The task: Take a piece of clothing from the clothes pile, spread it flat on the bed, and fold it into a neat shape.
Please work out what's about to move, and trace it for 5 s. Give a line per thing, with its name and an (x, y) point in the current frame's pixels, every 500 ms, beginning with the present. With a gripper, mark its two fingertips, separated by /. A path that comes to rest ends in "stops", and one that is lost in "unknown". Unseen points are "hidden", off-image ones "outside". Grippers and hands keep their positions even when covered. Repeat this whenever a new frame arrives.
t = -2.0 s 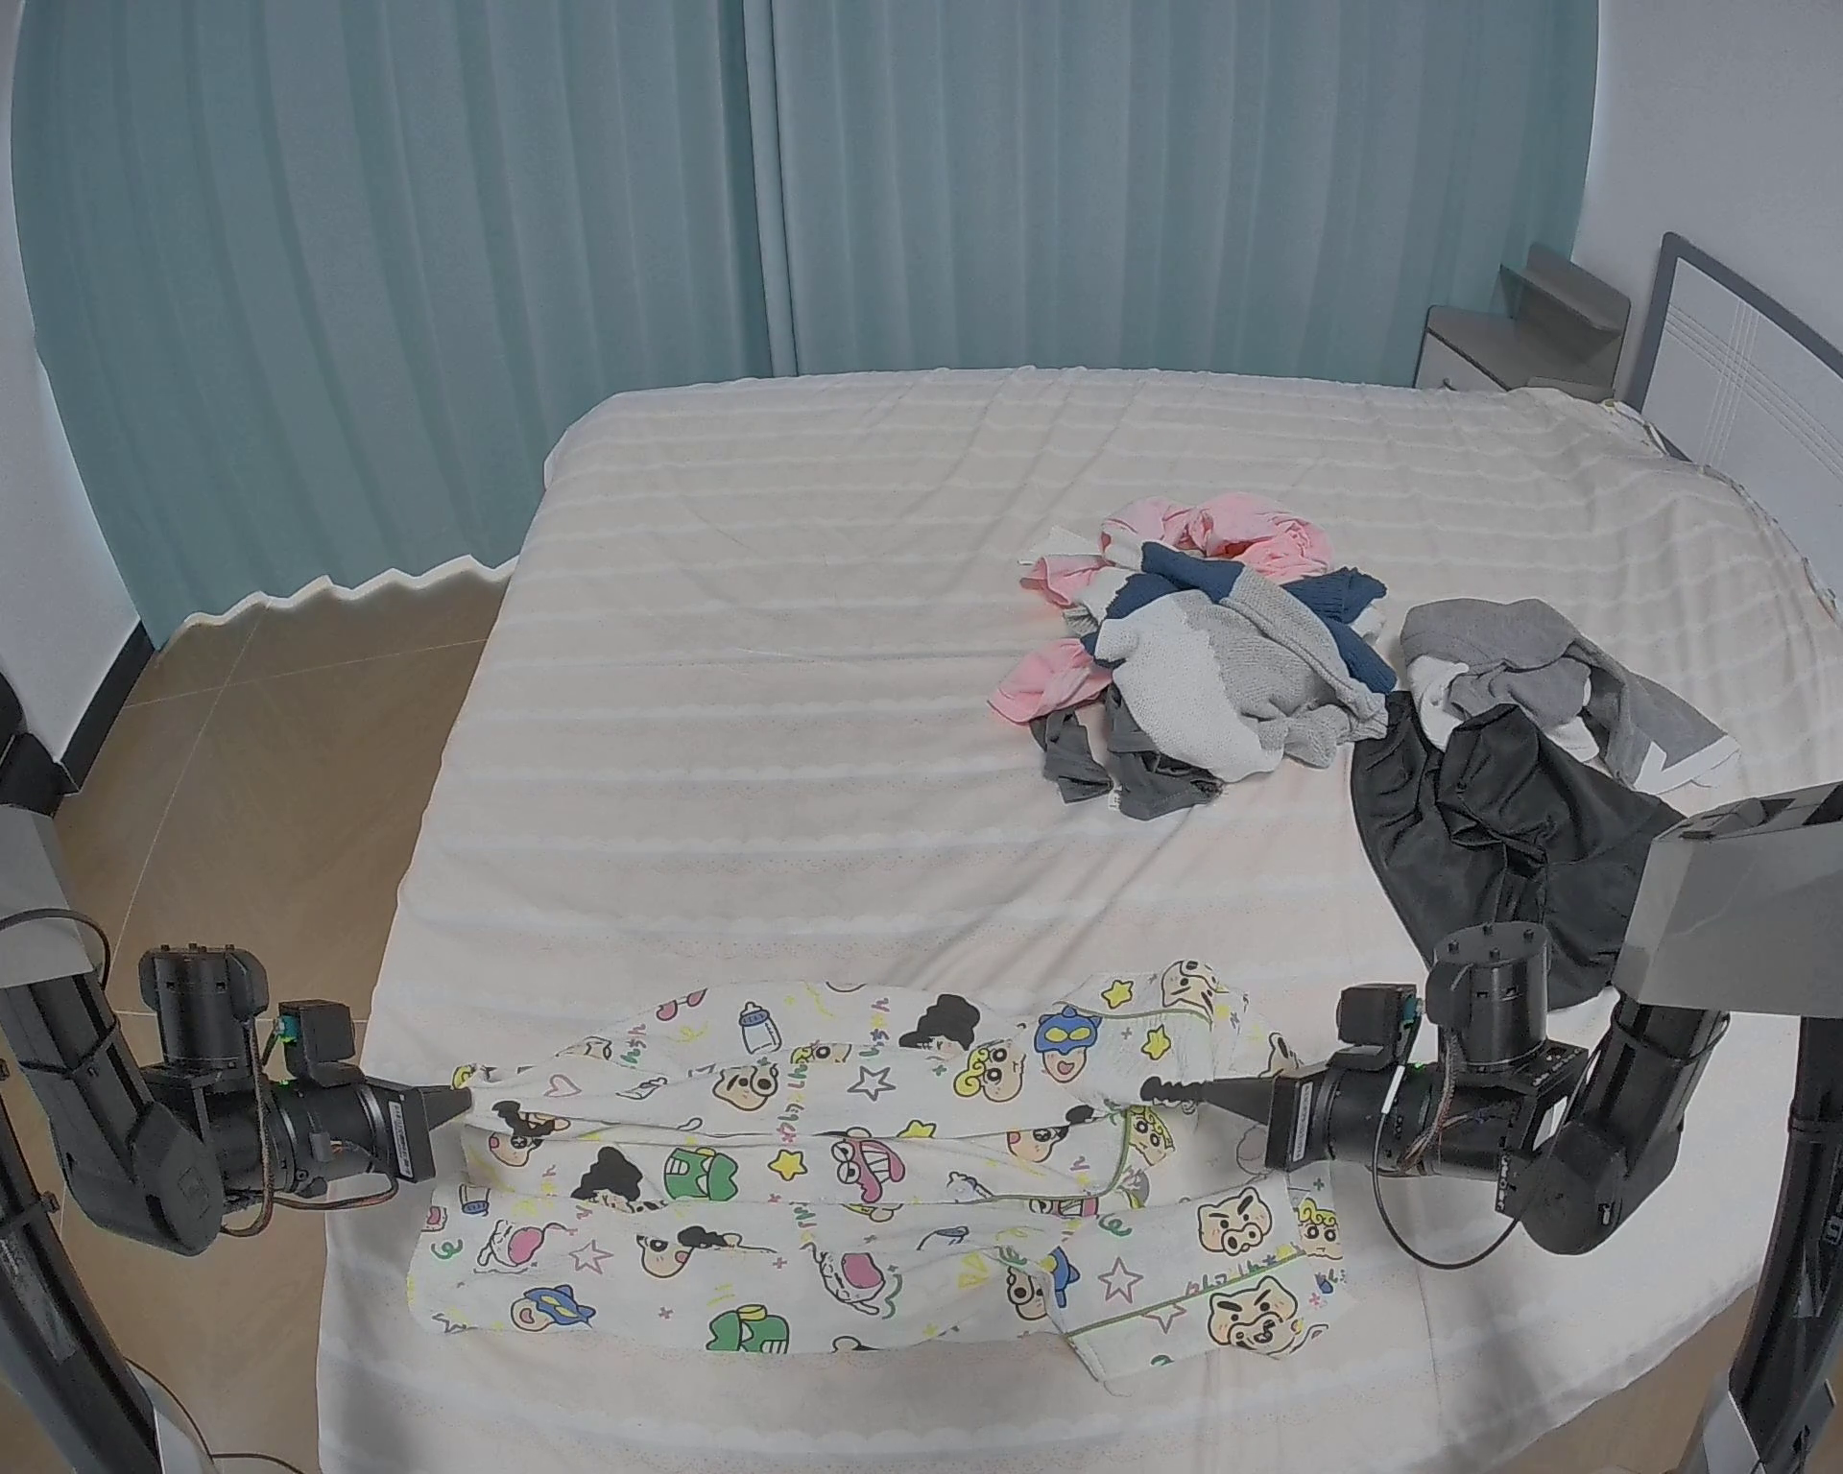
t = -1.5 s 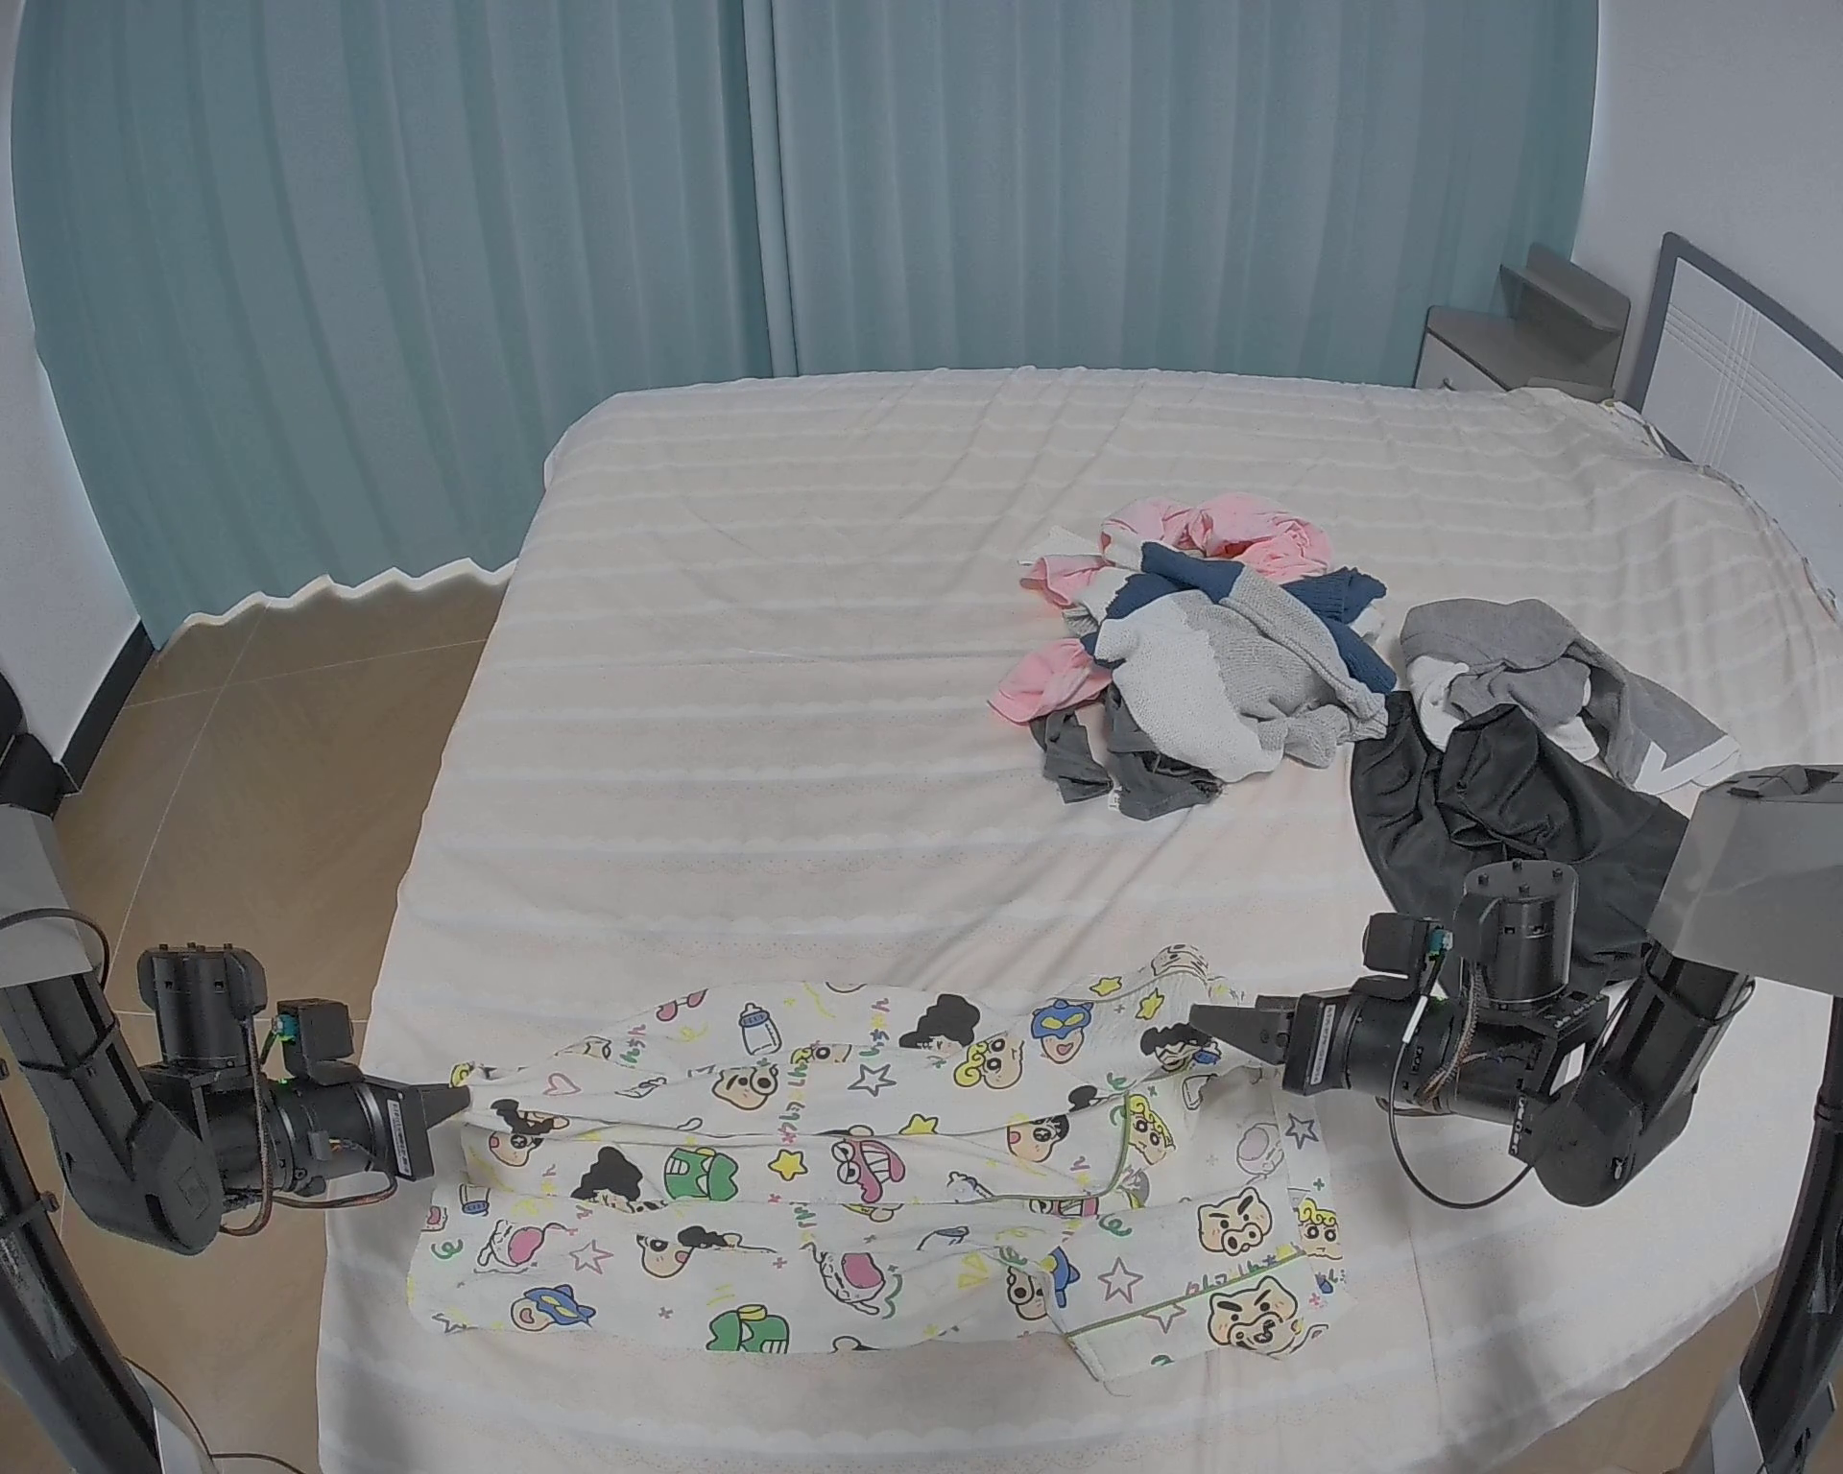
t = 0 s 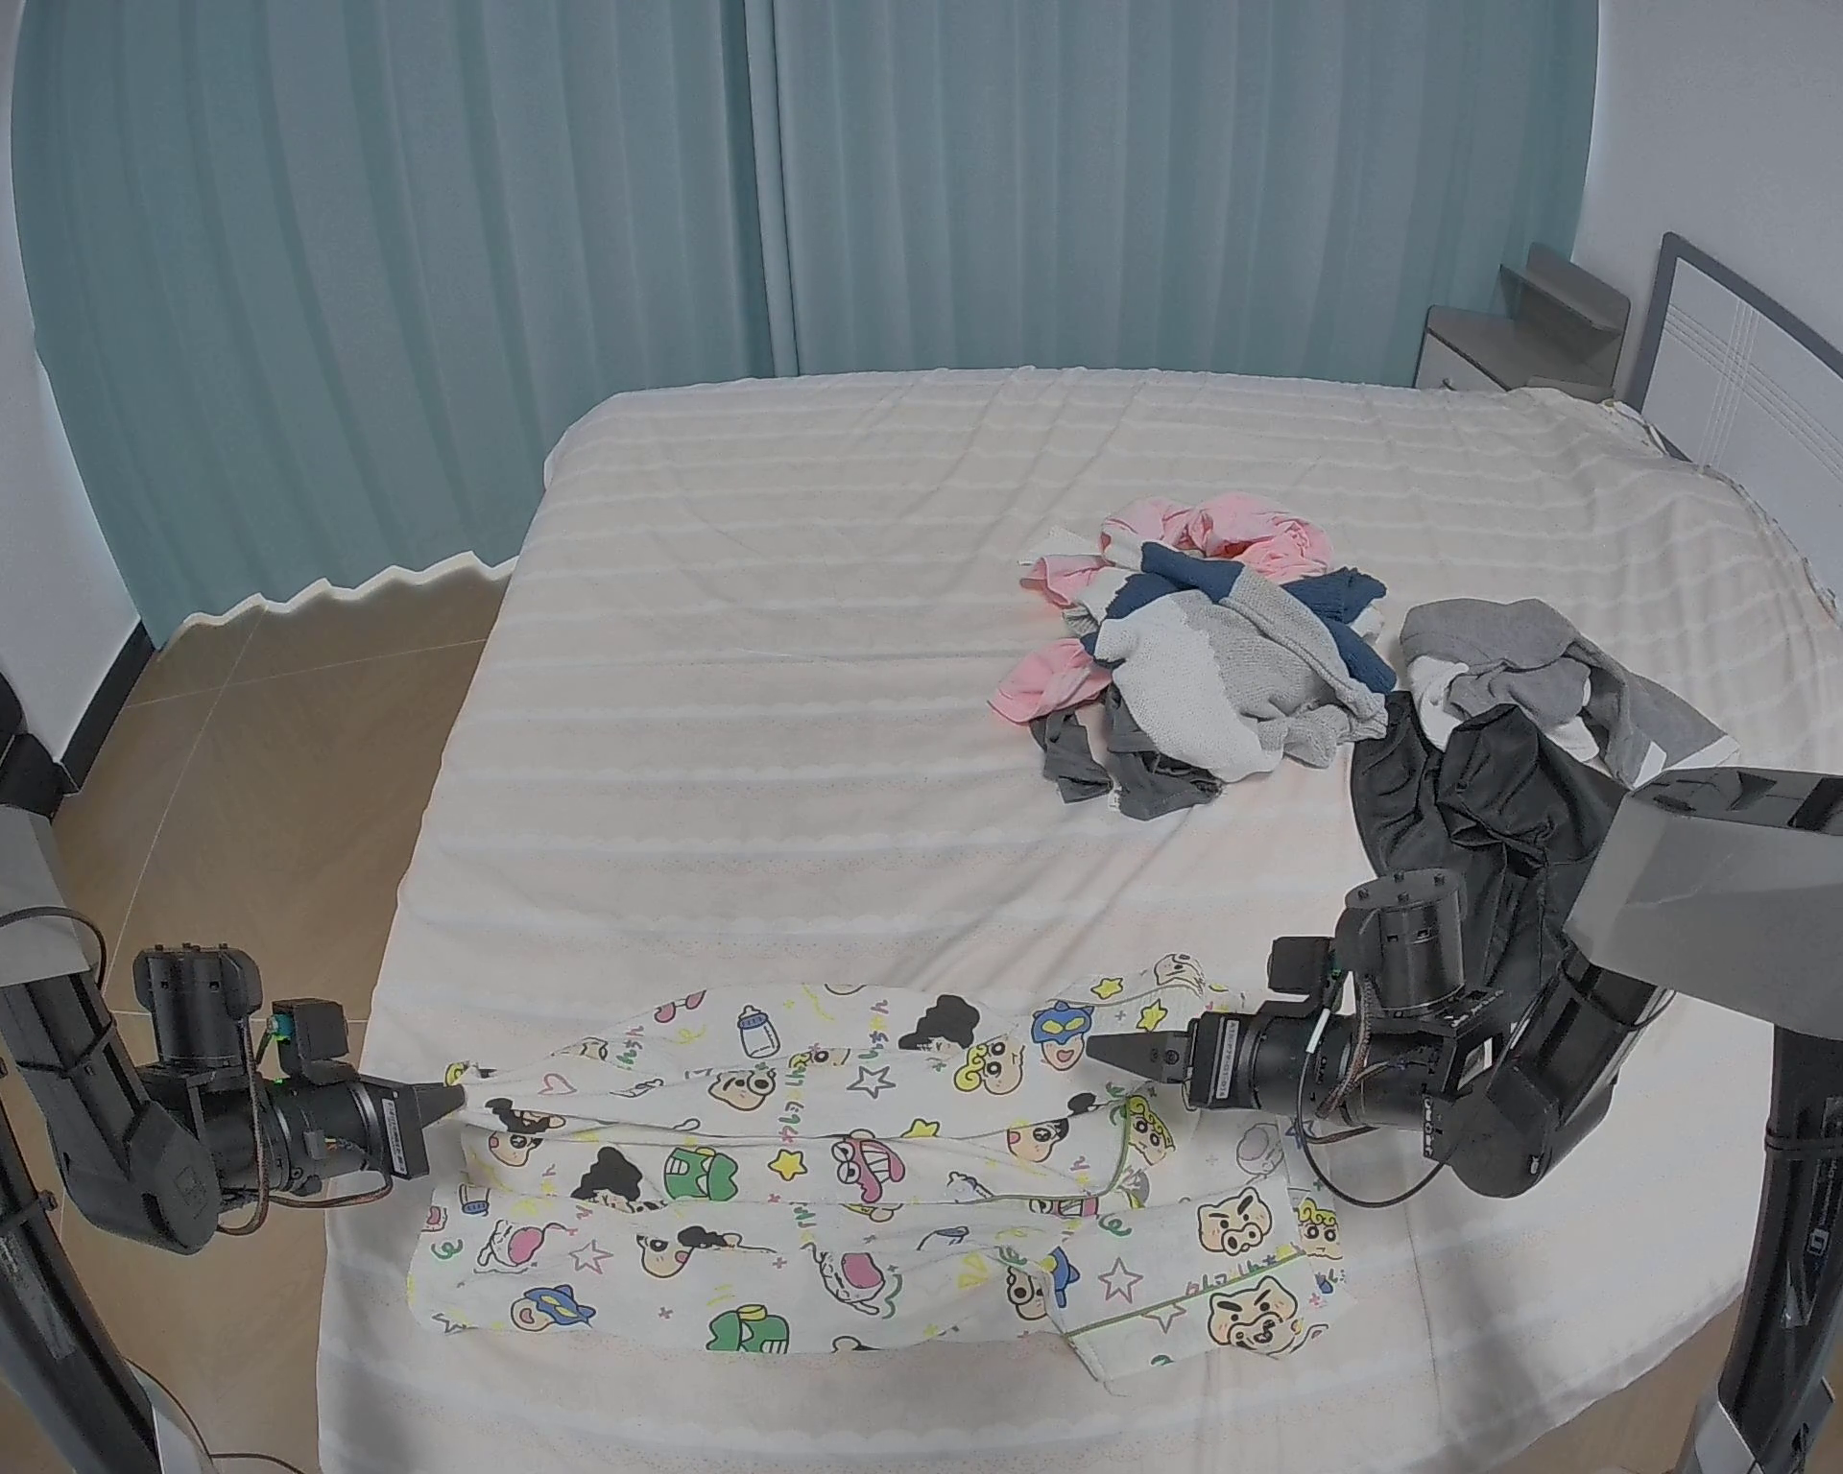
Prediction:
white cartoon-print garment: (896, 1177) (896, 1179) (894, 1185) (886, 1210) stops
robot's left gripper: (447, 1089)/(452, 1090) (446, 1087)/(450, 1088) (443, 1083)/(447, 1083) (445, 1112)/(449, 1113) (441, 1149)/(483, 1160) (370, 1108)/(457, 1094) (355, 1092)/(363, 984) (335, 1130)/(324, 1031) (359, 1173)/(358, 1091) (374, 1202)/(390, 1144) (377, 1208)/(393, 1149)
robot's right gripper: (1090, 1029)/(1188, 1034) (1114, 1017)/(1136, 1018) (1179, 1045)/(1184, 1044) (1195, 1177)/(1200, 1175) (1183, 1208)/(1229, 1194) (1202, 1195)/(1302, 1169) (1296, 1109)/(1392, 1095) (1189, 1061)/(1298, 1063) (1123, 1013)/(1241, 975) (1073, 1054)/(1181, 985) (1048, 1128)/(1154, 1050)

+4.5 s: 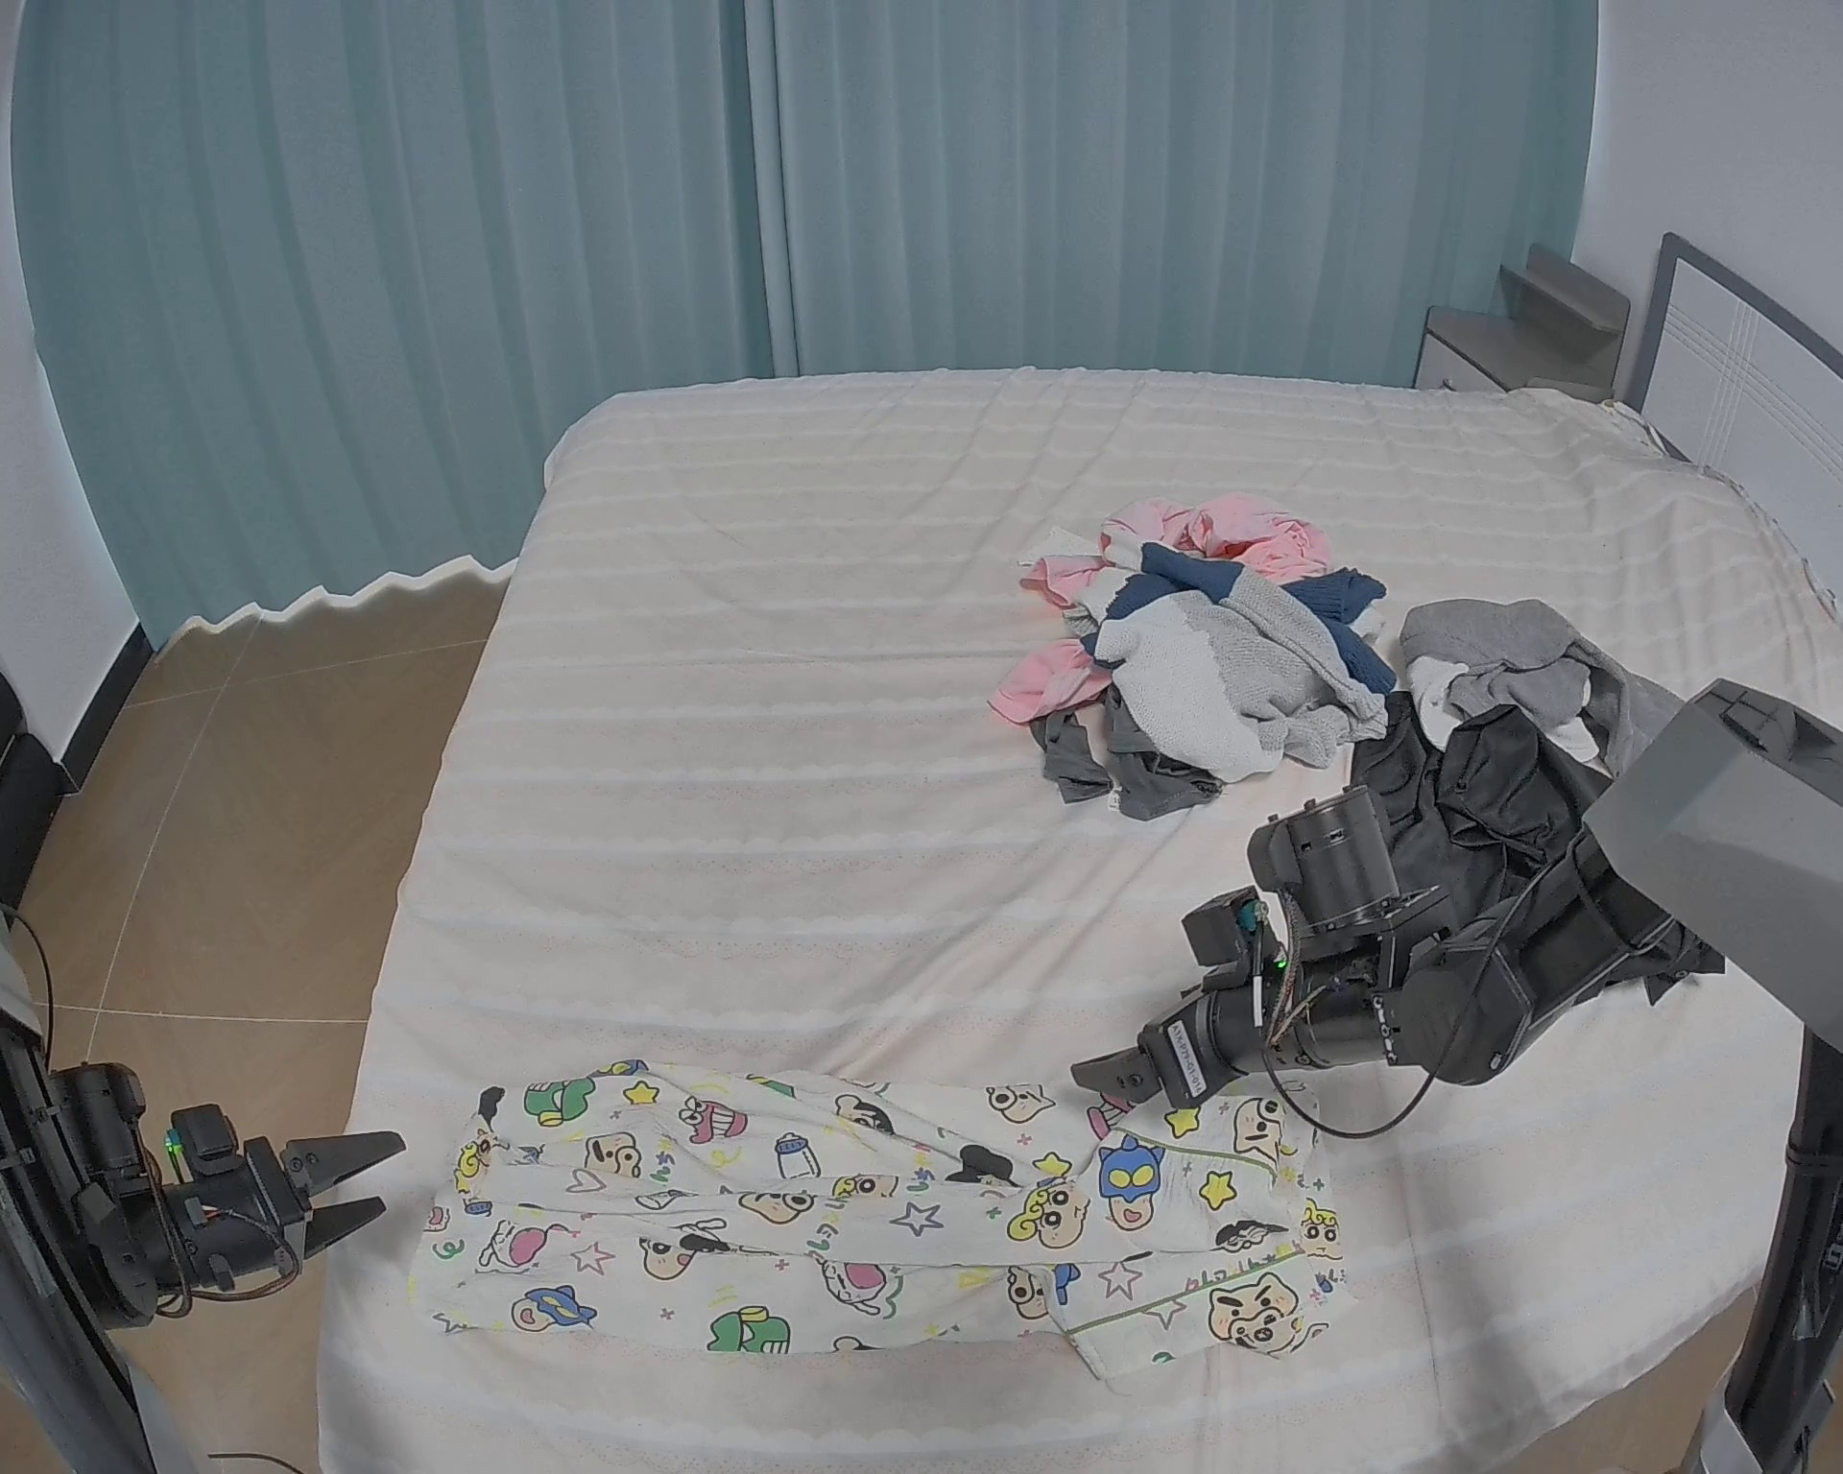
robot's left gripper: (374, 1202)/(390, 1144) (377, 1208)/(393, 1149) (378, 1208)/(393, 1149) (377, 1208)/(393, 1149) (377, 1208)/(393, 1149) (377, 1208)/(393, 1150) (378, 1209)/(394, 1151) (378, 1209)/(394, 1152) (378, 1209)/(394, 1152) (376, 1206)/(393, 1148) (363, 1109)/(389, 1025)
robot's right gripper: (1073, 1054)/(1181, 985) (1048, 1128)/(1154, 1050) (1085, 1107)/(1111, 1088) (1068, 1053)/(1073, 1049) (1029, 1062)/(1043, 1052) (1003, 1018)/(1124, 945) (1029, 1125)/(1152, 1080) (1091, 1137)/(1205, 1124) (1086, 1135)/(1193, 1123) (1205, 1010)/(1300, 1028) (1436, 1031)/(1500, 1049)

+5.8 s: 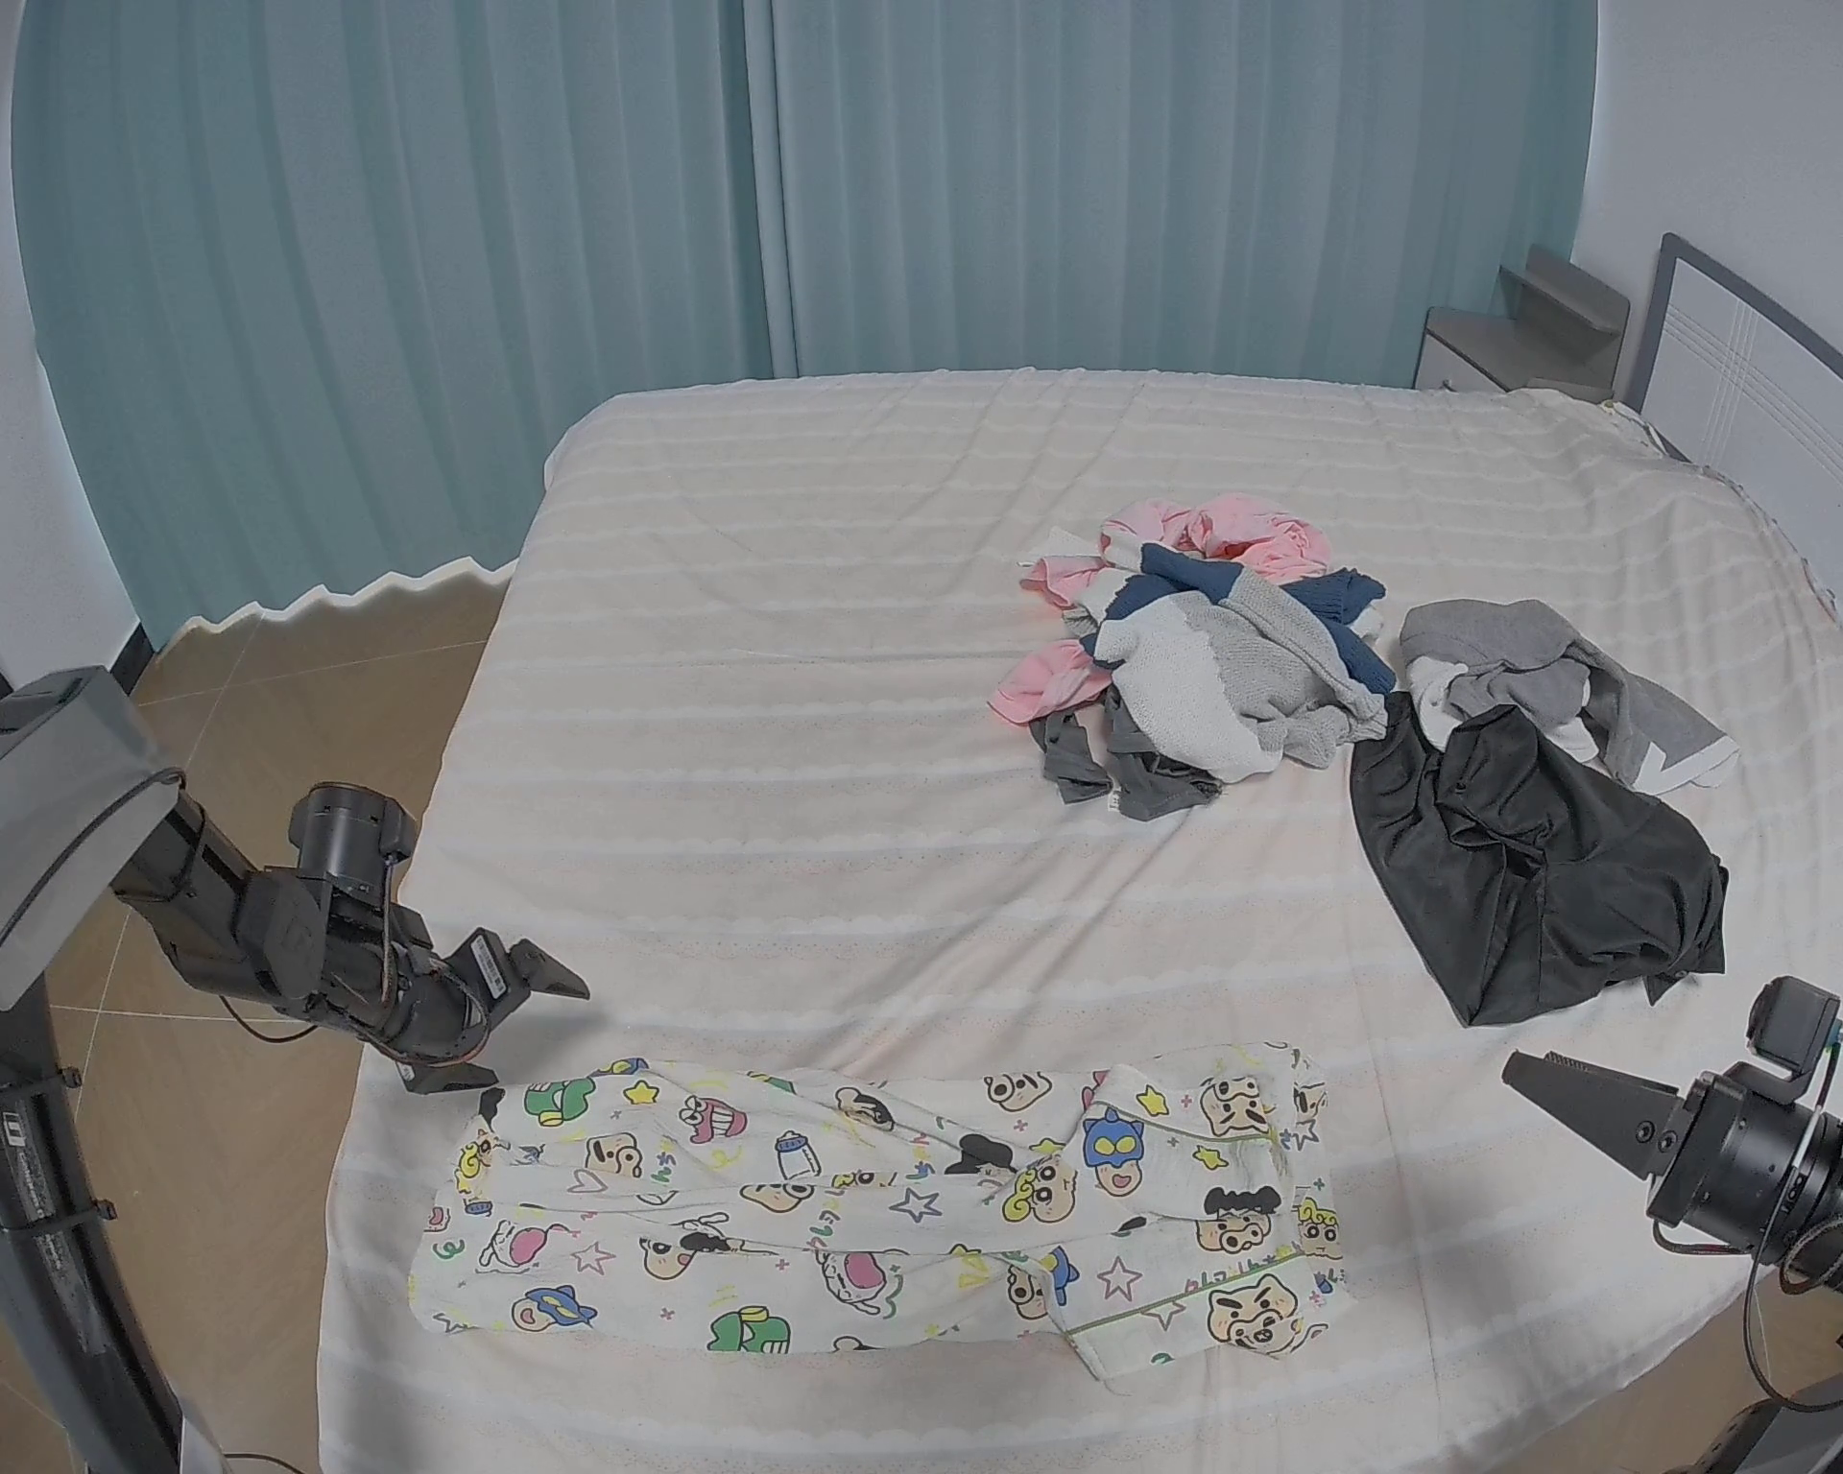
robot's left gripper: (488, 1071)/(572, 989) (474, 1090)/(565, 1019) (465, 1117)/(559, 1053) (511, 1089)/(518, 1085) (484, 1056)/(488, 1052) (445, 970)/(449, 967) (450, 1006)/(454, 1003) (436, 1085)/(492, 1022) (449, 1121)/(521, 1041) (493, 1096)/(498, 1091) (449, 1063)/(451, 1060)

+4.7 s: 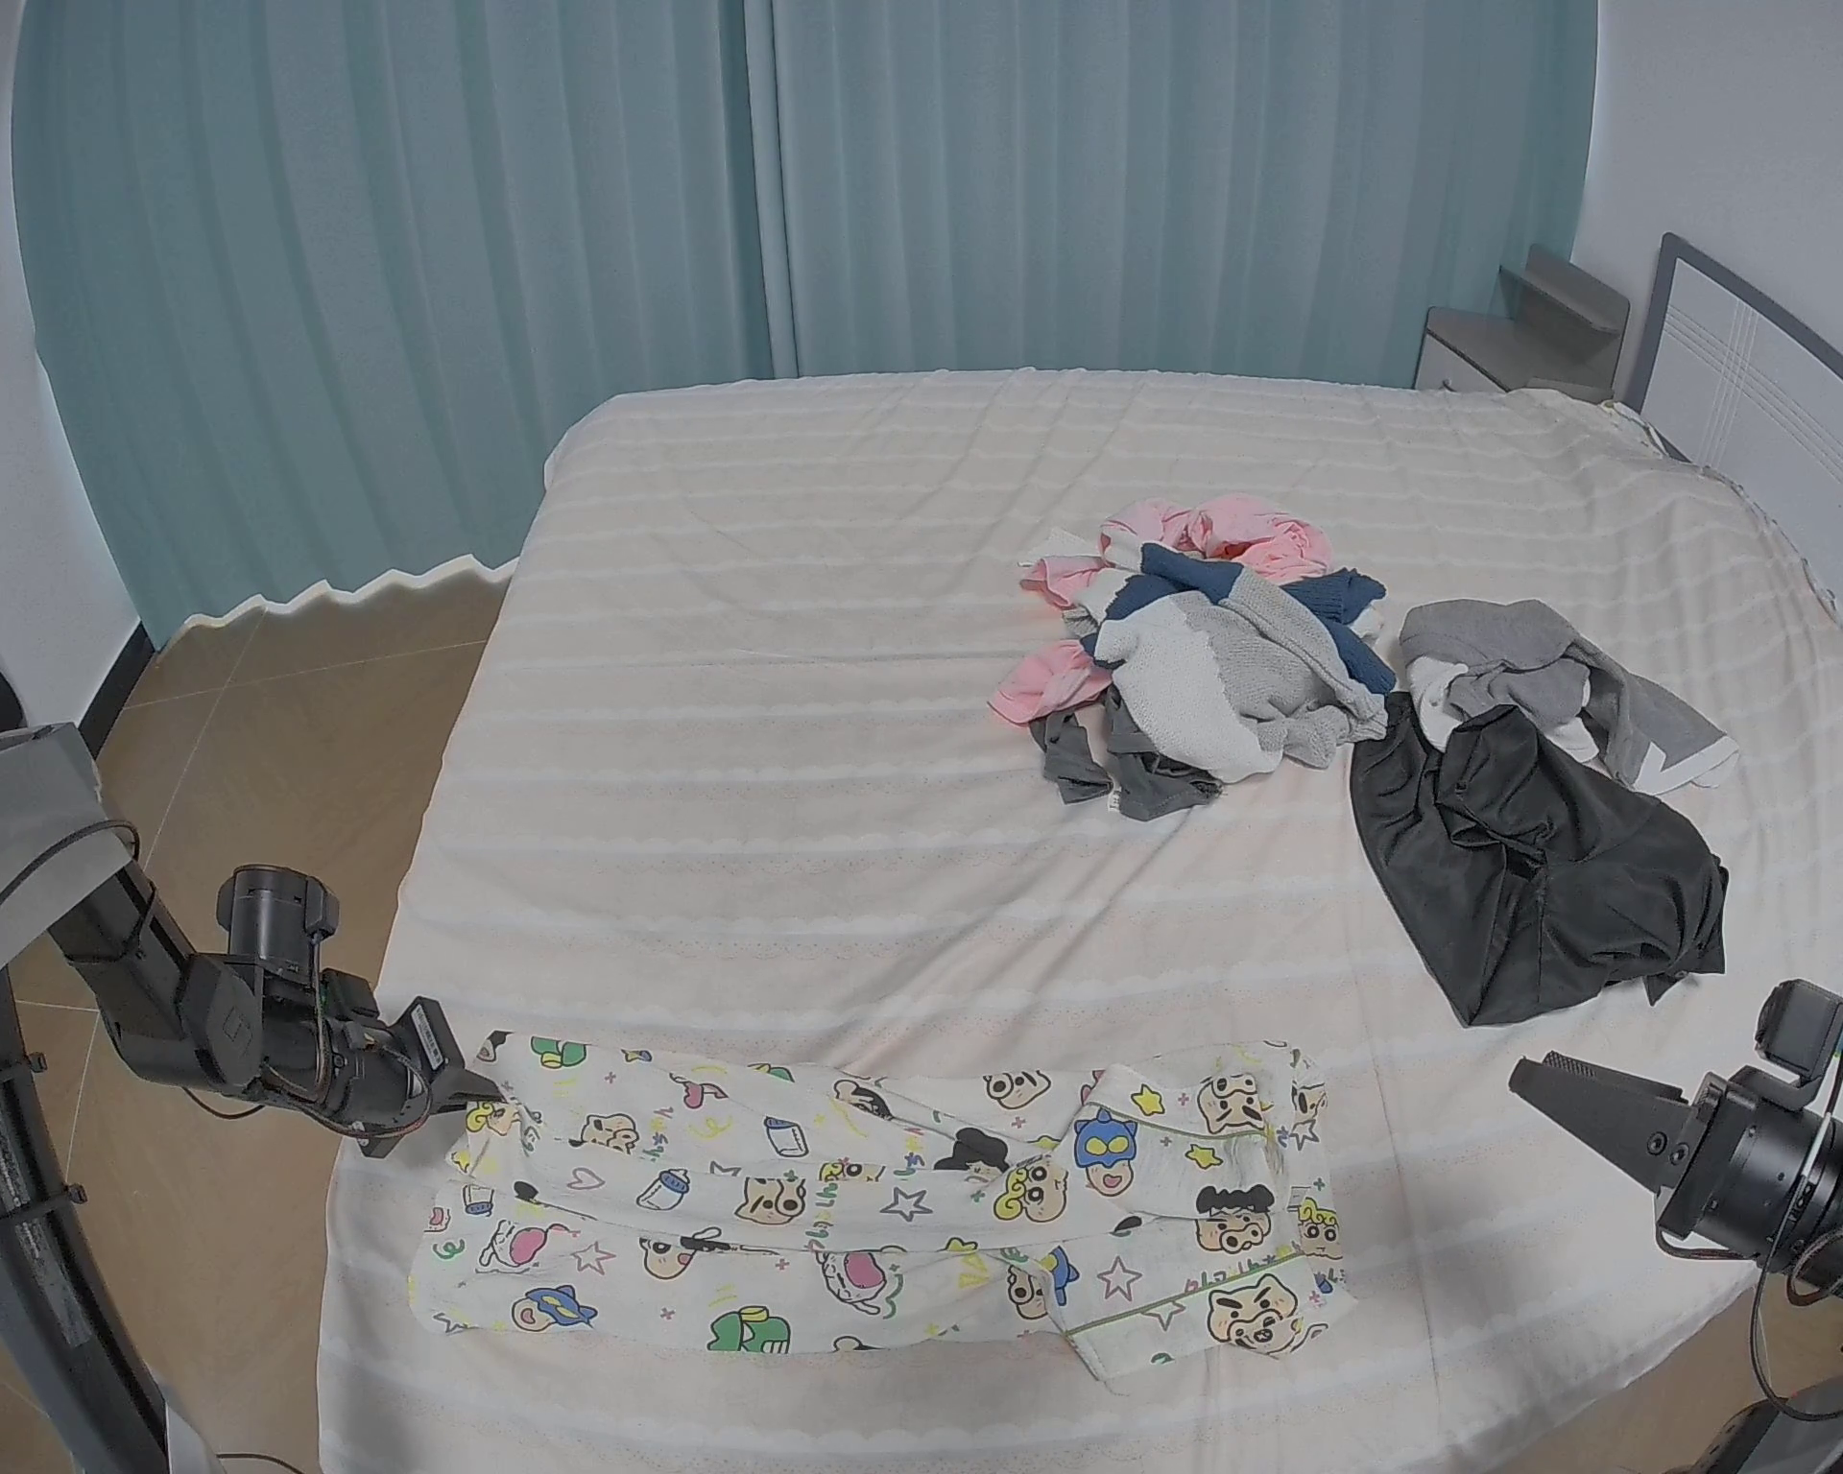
robot's left gripper: (486, 1091)/(489, 1089) (440, 1060)/(443, 1057) (437, 1077)/(440, 1074) (379, 1126)/(446, 1054) (387, 1224)/(463, 1177) (408, 1233)/(488, 1193) (445, 1213)/(448, 1211) (414, 1175)/(418, 1173) (392, 1123)/(395, 1120) (374, 1139)/(423, 1100) (390, 1117)/(480, 1077)

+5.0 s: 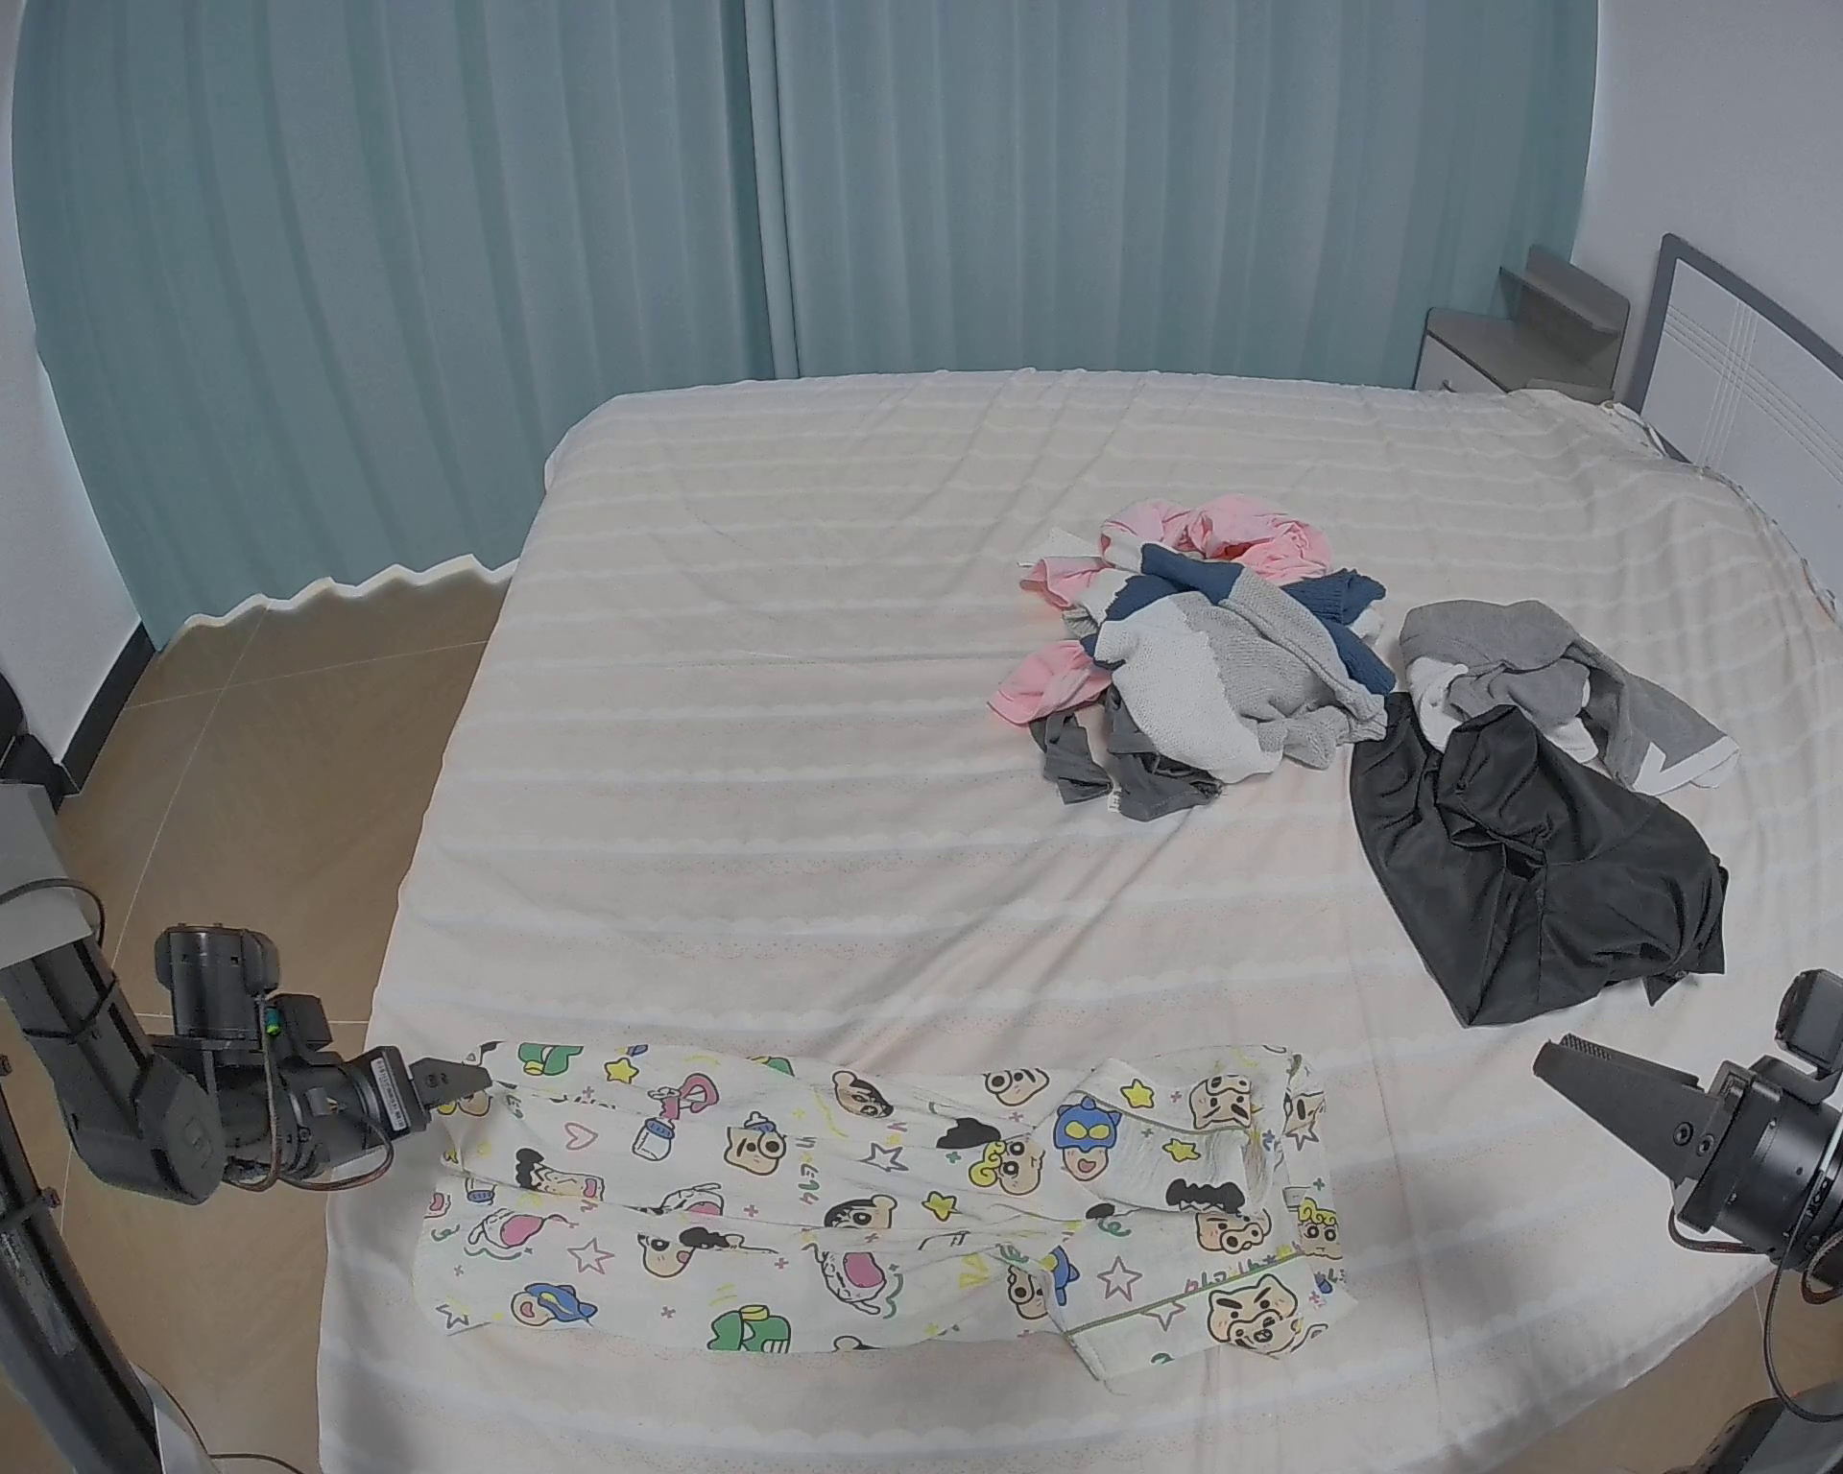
white cartoon-print garment: (878, 1201) (878, 1201) (878, 1201) (878, 1201) (878, 1201) (878, 1201) (876, 1200) (874, 1198) (872, 1198) (859, 1195) (818, 1197)
robot's left gripper: (390, 1117)/(480, 1077) (363, 1121)/(473, 1116) (322, 1107)/(426, 1096) (382, 1147)/(471, 1119) (401, 1147)/(489, 1122) (460, 1182)/(555, 1170) (500, 1189)/(529, 1186) (482, 1169)/(486, 1167) (426, 1153)/(430, 1151) (407, 1139)/(411, 1138) (331, 1094)/(334, 1092)

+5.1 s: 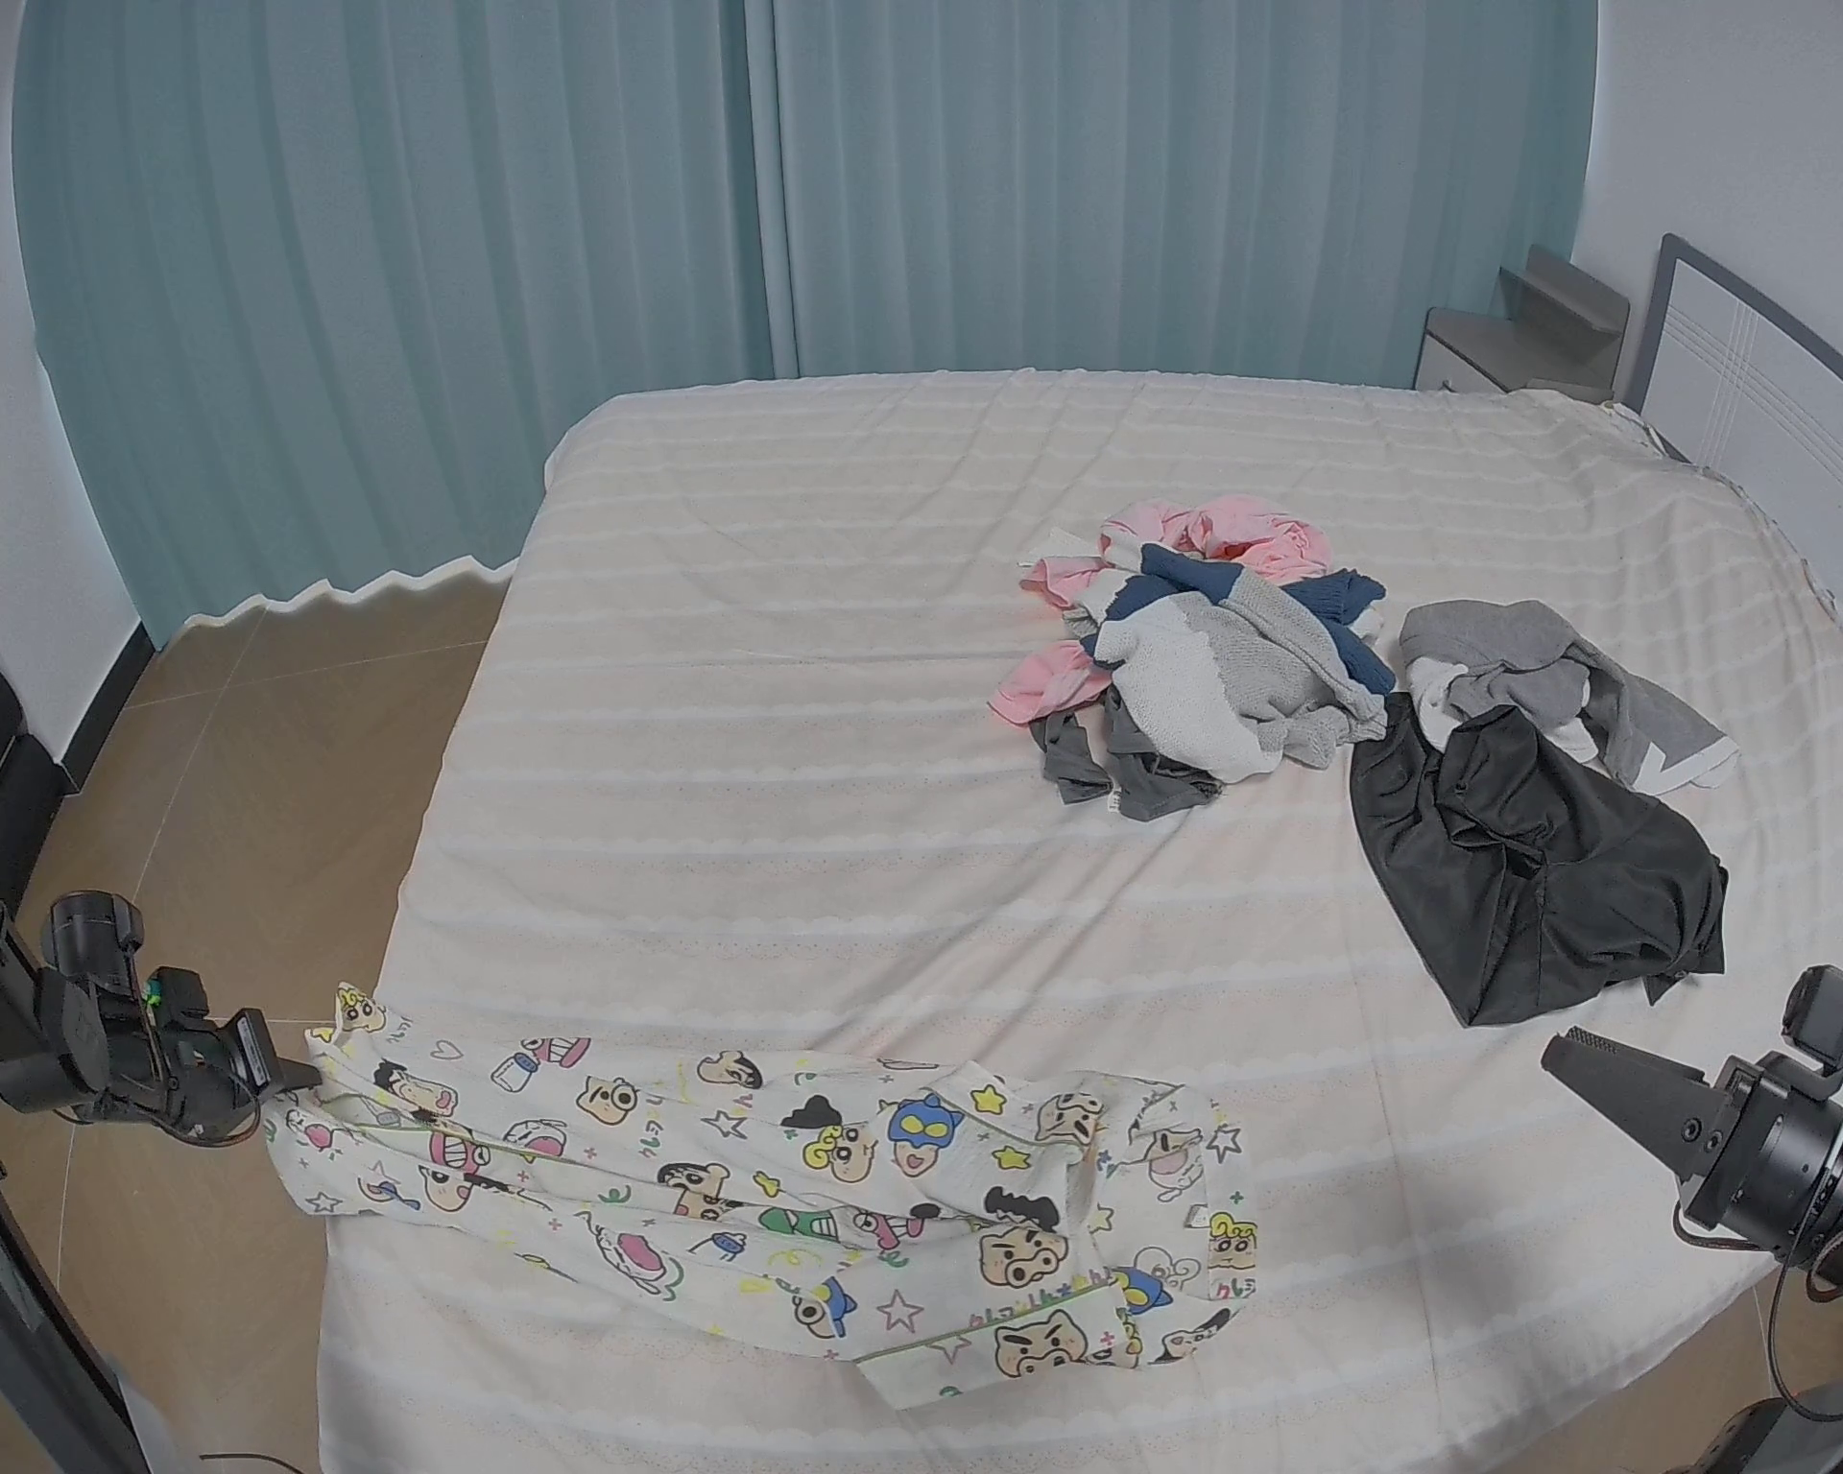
white cartoon-print garment: (809, 1198) (734, 1195) (772, 1195) (858, 1212) (916, 1221) stops
robot's left gripper: (308, 1078)/(311, 1076) (242, 1025)/(245, 1021) (424, 1026)/(429, 1024) (775, 1079)/(783, 1078) (1082, 1136)/(1091, 1136) (1017, 1088)/(1200, 1061) (679, 1006)/(813, 925) (410, 1111)/(451, 993) (373, 1155)/(390, 1035) (370, 1173)/(386, 1050) (373, 1183)/(390, 1060)
robot's right gripper: (1568, 1032)/(1579, 1023) (1567, 1032)/(1578, 1023) (1573, 1026)/(1582, 1018) (1587, 1016)/(1592, 1009) (1590, 1014)/(1594, 1007) (1589, 1017)/(1593, 1009) (1552, 1007)/(1560, 1000) (1151, 928)/(1267, 930) (862, 1089)/(1003, 1035) (804, 1160)/(942, 1087) (780, 1171)/(916, 1086)

